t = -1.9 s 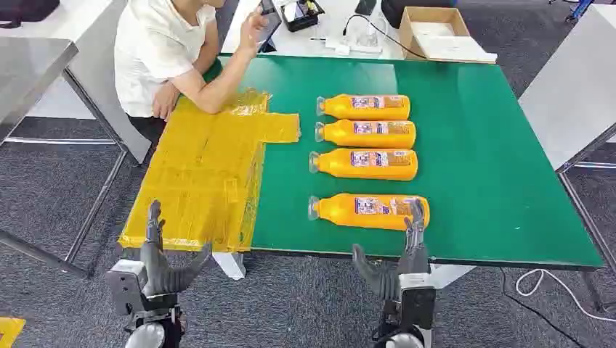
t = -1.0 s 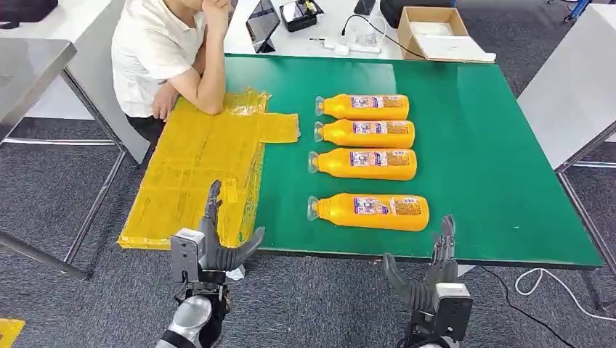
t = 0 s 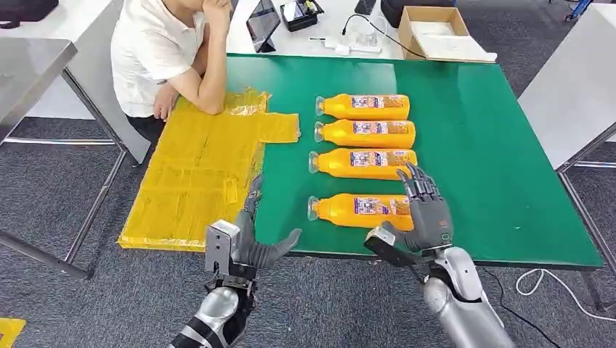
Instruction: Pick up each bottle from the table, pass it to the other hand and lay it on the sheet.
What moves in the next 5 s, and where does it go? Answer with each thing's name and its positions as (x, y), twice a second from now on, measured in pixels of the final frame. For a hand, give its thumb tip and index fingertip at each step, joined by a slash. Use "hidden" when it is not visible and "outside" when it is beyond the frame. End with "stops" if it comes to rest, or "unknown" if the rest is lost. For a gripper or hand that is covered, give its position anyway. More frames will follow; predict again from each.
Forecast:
orange detergent bottle: (372, 211) (372, 210) (372, 208) (372, 207) (369, 210) (359, 206) (341, 203) (318, 203) (284, 213) (264, 211) (247, 209)
left robot hand: (299, 230)/(260, 175) (301, 230)/(263, 175) (303, 230)/(265, 174) (305, 230)/(269, 174) (306, 229)/(269, 173) (289, 218)/(251, 174) (293, 227)/(260, 182) (300, 237)/(276, 189) (299, 233)/(282, 180) (277, 213)/(265, 170) (255, 203)/(243, 178)
right robot hand: (383, 224)/(399, 170) (387, 224)/(399, 175) (390, 225)/(399, 180) (394, 224)/(400, 186) (393, 227)/(397, 191) (390, 235)/(390, 194) (370, 237)/(373, 194) (345, 240)/(351, 194) (317, 247)/(321, 198) (303, 249)/(306, 199) (302, 272)/(310, 200)

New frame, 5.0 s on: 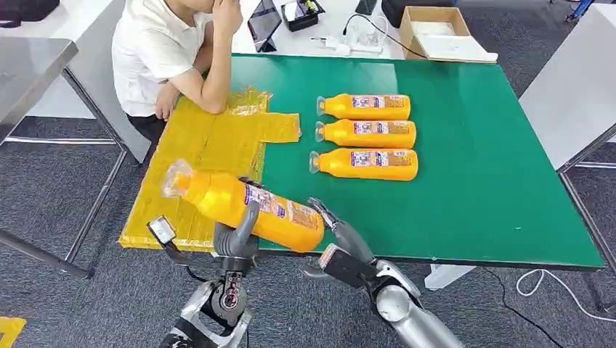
orange detergent bottle: (247, 209) (229, 196) (212, 183) (196, 173) (200, 181) (215, 192) (227, 201) stops
orange detergent bottle: (367, 163) (367, 163) (367, 163) (367, 163) (367, 163) (367, 163) (367, 163) (367, 167) (366, 185) (365, 203) (368, 209)
left robot hand: (255, 203)/(243, 178) (246, 193)/(227, 167) (237, 184)/(212, 156) (229, 176)/(198, 148) (232, 185)/(207, 156) (238, 210)/(235, 167) (253, 217)/(252, 164) (265, 216)/(258, 162) (268, 210)/(249, 153) (271, 204)/(241, 143) (288, 220)/(258, 152)
right robot hand: (302, 272)/(310, 200) (301, 265)/(317, 194) (299, 258)/(325, 188) (297, 251)/(330, 184) (297, 252)/(329, 185) (298, 253)/(328, 187) (300, 255)/(329, 192) (306, 255)/(336, 192) (329, 244)/(363, 186) (352, 234)/(390, 181) (376, 226)/(400, 175)
human hand on the left: (222, 3)/(238, 1) (223, 4)/(238, 1) (224, 4)/(239, 2) (224, 5)/(240, 2) (223, 5)/(238, 2) (224, 5)/(239, 2) (226, 6)/(241, 3) (235, 22)/(250, 20) (277, 103)/(290, 105) (319, 185)/(330, 189) (309, 185)/(316, 193)

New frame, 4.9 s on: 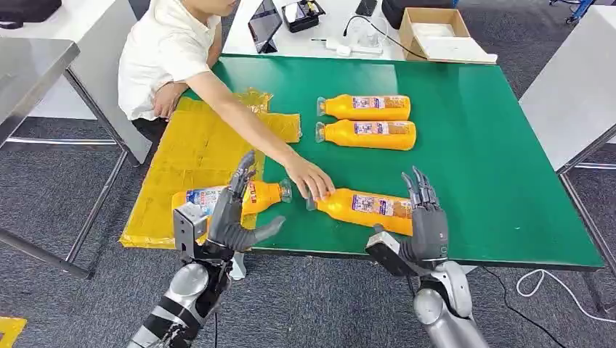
orange detergent bottle: (228, 201) (228, 201) (235, 140) (246, 94) stops
orange detergent bottle: (368, 209) (368, 209) (368, 208) (368, 207) (367, 204) (359, 202) (331, 200) (321, 200) (317, 203) (306, 212) (295, 214)
left robot hand: (284, 218)/(253, 151) (304, 226)/(275, 155) (311, 225)/(287, 149) (312, 227)/(286, 153) (312, 228)/(287, 154) (305, 228)/(279, 157) (282, 234)/(254, 166) (282, 224)/(256, 165) (291, 215)/(267, 166) (302, 215)/(279, 162) (302, 214)/(287, 163)
right robot hand: (376, 226)/(403, 173) (375, 225)/(388, 183) (373, 224)/(386, 186) (380, 223)/(396, 184) (380, 222)/(393, 183) (372, 223)/(382, 185) (348, 232)/(354, 191) (335, 240)/(344, 196) (329, 246)/(340, 201) (321, 255)/(330, 209) (310, 260)/(320, 210)
human hand on the left: (322, 186)/(334, 192) (256, 177)/(244, 197) (258, 143)/(244, 154) (267, 88)/(260, 98) (280, 109)/(274, 119) (286, 122)/(282, 132) stops

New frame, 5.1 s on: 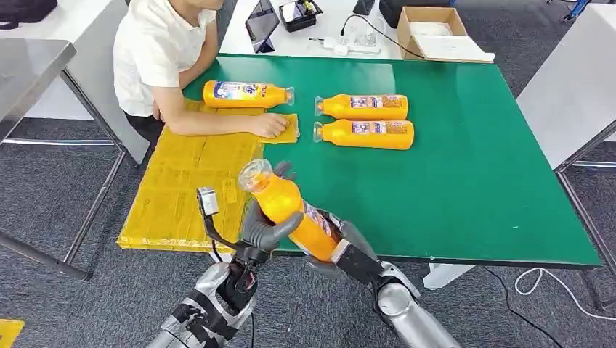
orange detergent bottle: (293, 213) (290, 215) (274, 206) (250, 190) (231, 183) (218, 183) (214, 191) (215, 198) stops
orange detergent bottle: (368, 134) (368, 134) (368, 134) (368, 134) (368, 134) (368, 134) (368, 134) (368, 134) (368, 152) (368, 182) (369, 207)
left robot hand: (301, 213)/(288, 163) (298, 213)/(280, 171) (291, 203)/(255, 175) (282, 194)/(252, 163) (266, 196)/(252, 155) (248, 198)/(239, 155) (246, 203)/(236, 158) (262, 196)/(247, 159) (269, 186)/(248, 154) (262, 181)/(238, 146) (265, 182)/(235, 139)
right robot hand: (308, 261)/(318, 210) (300, 270)/(311, 205) (306, 266)/(318, 205) (315, 256)/(337, 196) (307, 252)/(332, 188) (296, 253)/(319, 188) (297, 254)/(320, 190) (301, 254)/(325, 192) (327, 248)/(349, 189) (368, 237)/(386, 183) (403, 228)/(417, 178)
human hand on the left: (287, 121)/(283, 131) (287, 121)/(283, 131) (287, 121)/(283, 131) (287, 121)/(283, 131) (286, 121)/(282, 131) (285, 122)/(282, 131) (287, 122)/(283, 131) (290, 117)/(285, 127) (300, 131)/(296, 143) (316, 160)/(314, 174) (320, 176)/(318, 197)
second person's hand: outside outside outside (607, 190)/(588, 206) (582, 198)/(566, 214) (570, 205)/(558, 224) outside outside outside outside outside

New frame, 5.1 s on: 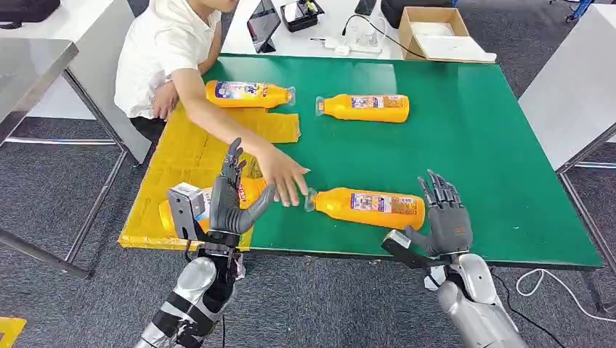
orange detergent bottle: (216, 202) (223, 146) (236, 118) stops
orange detergent bottle: (369, 207) (369, 201) (367, 203) (359, 201) (355, 200) (354, 199) (354, 198) (352, 191) (345, 171) (293, 194) (263, 206)
left robot hand: (273, 186)/(239, 138) (291, 197)/(244, 135) (298, 191)/(251, 130) (301, 188)/(253, 128) (281, 182)/(233, 130) (260, 178)/(212, 131) (250, 176)/(199, 131) (249, 193)/(200, 147) (276, 215)/(240, 172) (286, 222)/(257, 185) (286, 222)/(266, 174)
right robot hand: (406, 228)/(419, 178) (408, 222)/(421, 173) (385, 223)/(394, 182) (378, 221)/(385, 184) (377, 220)/(383, 186) (377, 220)/(384, 187) (377, 220)/(384, 187) (372, 227)/(381, 186) (352, 214)/(376, 175) (318, 235)/(332, 189) (293, 246)/(305, 198)
human hand on the left: (310, 170)/(307, 194) (272, 148)/(269, 161) (280, 116)/(275, 129) (273, 142)/(267, 151) (269, 152)/(264, 161) stops

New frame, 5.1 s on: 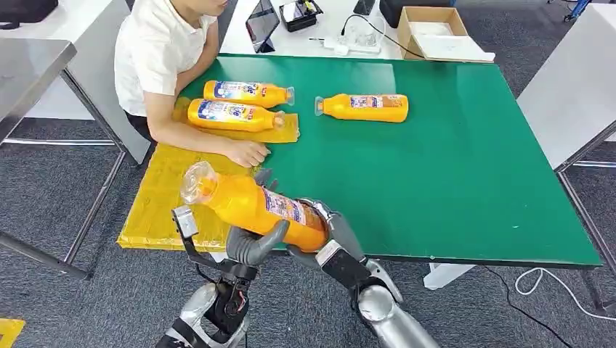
orange detergent bottle: (258, 208) (246, 197) (235, 187) (232, 181) (241, 182) (233, 195) (234, 197) (238, 201) stops
orange detergent bottle: (365, 108) (365, 108) (365, 108) (365, 108) (365, 108) (365, 108) (365, 108) (365, 110) (365, 140) (366, 171) (367, 196)
left robot hand: (286, 222)/(268, 170) (275, 212)/(247, 168) (264, 201)/(226, 165) (258, 196)/(221, 163) (262, 199)/(241, 161) (252, 215)/(237, 173) (252, 218)/(240, 176) (262, 218)/(251, 170) (267, 215)/(244, 172) (273, 211)/(237, 173) (277, 209)/(231, 174)
right robot hand: (289, 248)/(300, 200) (290, 260)/(302, 201) (291, 272)/(304, 201) (301, 270)/(310, 195) (325, 248)/(321, 178) (320, 242)/(318, 176) (321, 242)/(321, 178) (327, 237)/(326, 175) (342, 238)/(352, 179) (357, 239)/(379, 183) (370, 239)/(399, 186)
human hand on the left: (269, 152)/(264, 161) (269, 152)/(263, 161) (268, 152)/(263, 161) (274, 138)/(273, 142) (292, 103)/(299, 94) (325, 105)/(340, 99) (328, 106)/(344, 100) (332, 109)/(346, 104) (329, 136)/(340, 137) (325, 164)/(333, 170) (322, 186)/(328, 197)
second person's hand: outside outside outside outside (593, 225)/(571, 240) (564, 246)/(547, 261) (583, 262)/(567, 280) outside outside outside outside

